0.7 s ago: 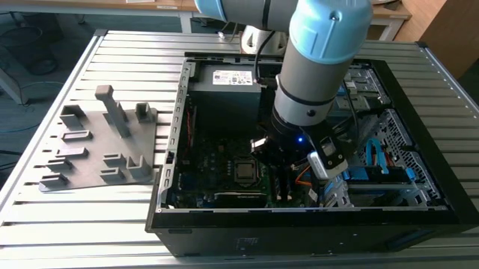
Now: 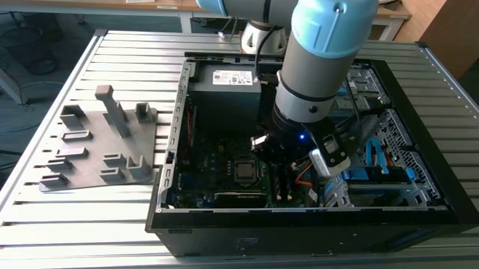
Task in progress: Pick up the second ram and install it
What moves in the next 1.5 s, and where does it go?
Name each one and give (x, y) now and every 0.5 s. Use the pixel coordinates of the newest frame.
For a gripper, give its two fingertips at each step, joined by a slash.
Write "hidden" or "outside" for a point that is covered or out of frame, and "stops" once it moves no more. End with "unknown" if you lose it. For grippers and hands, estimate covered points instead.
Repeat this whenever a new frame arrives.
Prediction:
gripper: (278, 170)/(278, 170) (279, 166)/(279, 166) (278, 157)/(277, 157) (277, 151)/(277, 151)

